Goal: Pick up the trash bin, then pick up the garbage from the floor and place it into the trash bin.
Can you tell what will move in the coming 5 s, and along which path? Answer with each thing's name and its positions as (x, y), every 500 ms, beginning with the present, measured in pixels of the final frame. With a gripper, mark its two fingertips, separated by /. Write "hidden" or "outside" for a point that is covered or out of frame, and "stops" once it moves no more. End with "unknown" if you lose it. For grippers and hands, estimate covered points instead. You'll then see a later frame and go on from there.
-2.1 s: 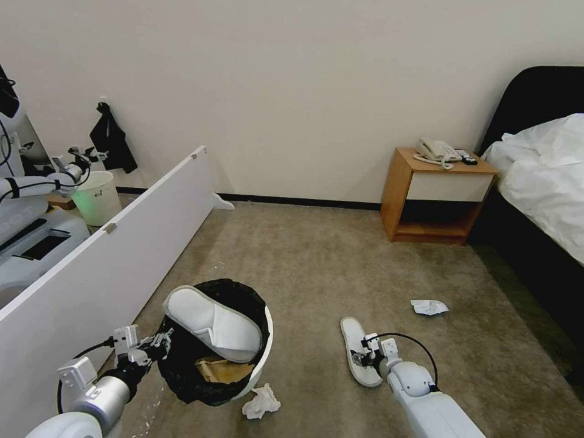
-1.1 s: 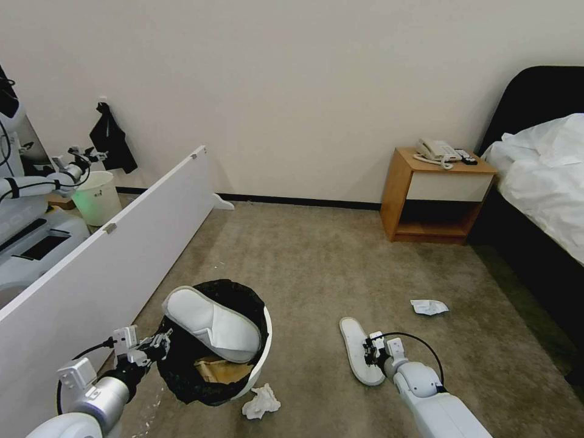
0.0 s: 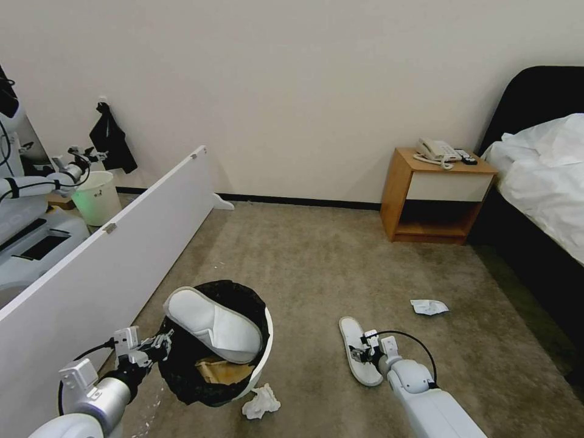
white slipper: (360, 352) (360, 352) (360, 352) (368, 331) (352, 274) (281, 211) (195, 240) (198, 275) (205, 291) (205, 300) (205, 307)
robot's right gripper: (371, 340)/(349, 347) (366, 342)/(353, 347) (361, 343)/(361, 343) (367, 331)/(367, 331) (393, 251)/(393, 251) (317, 201)/(317, 201) (215, 239)/(215, 239) (220, 271)/(219, 271) (229, 290)/(229, 290) (224, 298)/(224, 298) (232, 286)/(219, 305)

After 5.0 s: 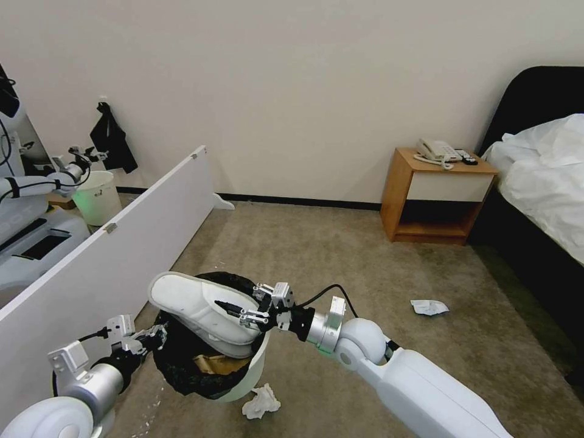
trash bin with black liner: (212, 337) (205, 334) (202, 327) (200, 324) stops
white slipper: (205, 307) (200, 306) (195, 299) stops
crumpled white tissue: (261, 402) (261, 402) (261, 402) (261, 402) (264, 402) (267, 402) (272, 400) (282, 399) (294, 399) (300, 399) (303, 399)
crushed red paper cup: hidden hidden hidden hidden (242, 349) (244, 348) (251, 347) (262, 346) (275, 344) (282, 344) (284, 344)
robot's left gripper: (169, 319)/(171, 318) (163, 320)/(164, 319) (155, 316)/(157, 315) (155, 312)/(157, 311) stops
robot's right gripper: (232, 286)/(219, 305) (245, 262)/(223, 295) (343, 205)/(311, 213) (361, 224)/(328, 227) (364, 231)/(331, 234) (364, 233)/(332, 237) (364, 233)/(331, 237) (363, 234)/(331, 238) (364, 234)/(331, 238) (365, 235)/(332, 239) (370, 263)/(338, 267)

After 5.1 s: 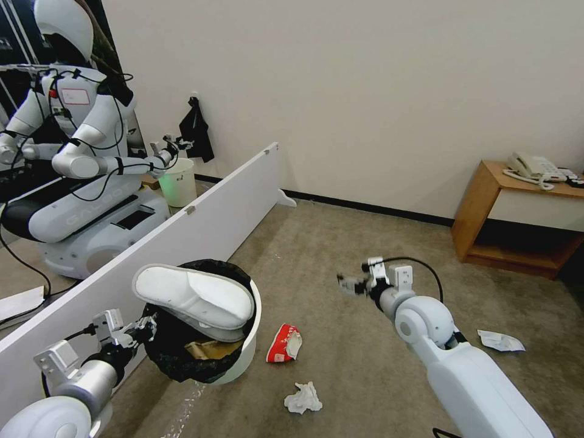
trash bin with black liner: (203, 321) (203, 325) (204, 327) (206, 328) stops
white slipper: (193, 296) (194, 298) (196, 300) (198, 302) (200, 303) stops
crumpled white tissue: (303, 399) (303, 399) (303, 399) (303, 399) (303, 399) (303, 399) (303, 399) (303, 399) (302, 398) (302, 396) (303, 385)
robot's left gripper: (157, 310)/(159, 310) (158, 313)/(160, 312) (160, 314)/(162, 313) (162, 316)/(164, 315) (164, 317)/(166, 316) stops
robot's right gripper: (371, 279)/(339, 283) (368, 323)/(338, 331) (344, 341)/(319, 358) (326, 350)/(305, 374) (309, 356)/(290, 382) (311, 367)/(292, 393) (313, 378)/(294, 404) (312, 385)/(294, 412) (311, 390)/(298, 410) (305, 396)/(303, 398) (305, 394)/(305, 394)

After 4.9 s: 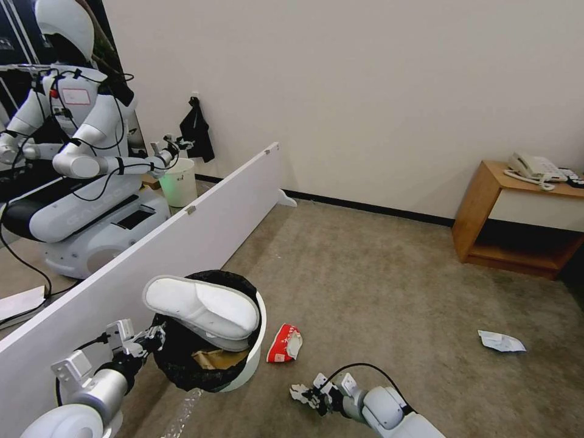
trash bin with black liner: (209, 331) (209, 331) (211, 338) (210, 345) (211, 346) (213, 346) (213, 346) (212, 346) (212, 345) (209, 342) (208, 338)
crumpled white tissue: (303, 394) (302, 349) (317, 270) (292, 245) (259, 277) (226, 310) (208, 335) (213, 348) (218, 361) (217, 359) (217, 356)
robot's right gripper: (305, 395)/(305, 395) (313, 357)/(313, 357) (318, 267)/(318, 267) (295, 249)/(295, 249) (246, 296)/(246, 296) (220, 330)/(220, 330) (210, 334)/(210, 334) (218, 324)/(215, 334) (230, 314)/(218, 350) (255, 222)/(228, 255) (330, 220)/(296, 225)

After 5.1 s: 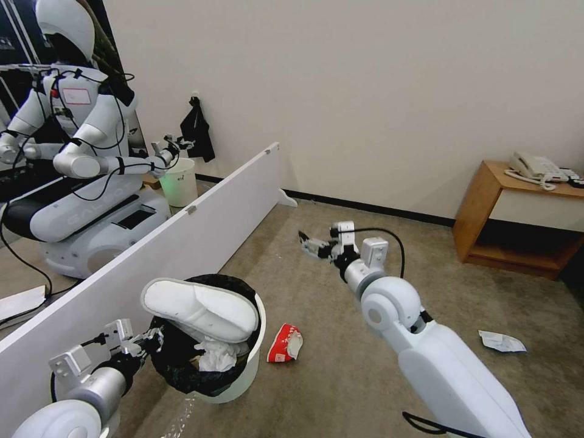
crushed red paper cup: (285, 344) (285, 344) (293, 344) (296, 344) (299, 344) (304, 345) (309, 345) (310, 346) (311, 355) (311, 360) (310, 360)
robot's right gripper: (336, 234)/(301, 237) (337, 277)/(303, 280) (341, 279)/(307, 282) (337, 278)/(303, 282) (335, 282)/(302, 286) (334, 282)/(300, 286) (334, 282)/(300, 287) (331, 281)/(297, 286) (332, 280)/(299, 286) (331, 282)/(297, 288) (311, 311)/(277, 312)

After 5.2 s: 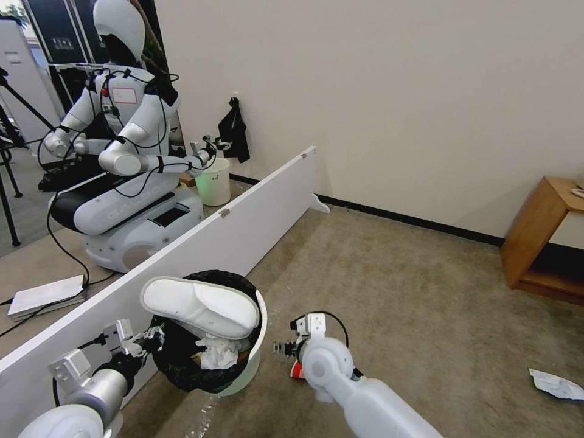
trash bin with black liner: (209, 332) (210, 336) (211, 341) (211, 344) (211, 344) (210, 344) (209, 344) (210, 344) (212, 348) stops
white slipper: (200, 307) (201, 311) (202, 315) (202, 318) (202, 318) (201, 318) (200, 317) (200, 317) (203, 318) stops
crushed red paper cup: (310, 360) (310, 360) (310, 360) (310, 360) (310, 360) (311, 359) (315, 350) (321, 326) (321, 265) (282, 237) (244, 258)
robot's left gripper: (165, 320)/(166, 320) (165, 323)/(166, 322) (166, 328)/(168, 327) stops
robot's right gripper: (311, 340)/(277, 340) (312, 355)/(280, 357) (321, 347)/(290, 346) (332, 355)/(302, 354) (329, 358)/(301, 358) (323, 361)/(312, 361) (319, 349)/(318, 349) (324, 325)/(324, 325) (331, 258)/(330, 258) (293, 233)/(292, 233) (251, 267)/(250, 267)

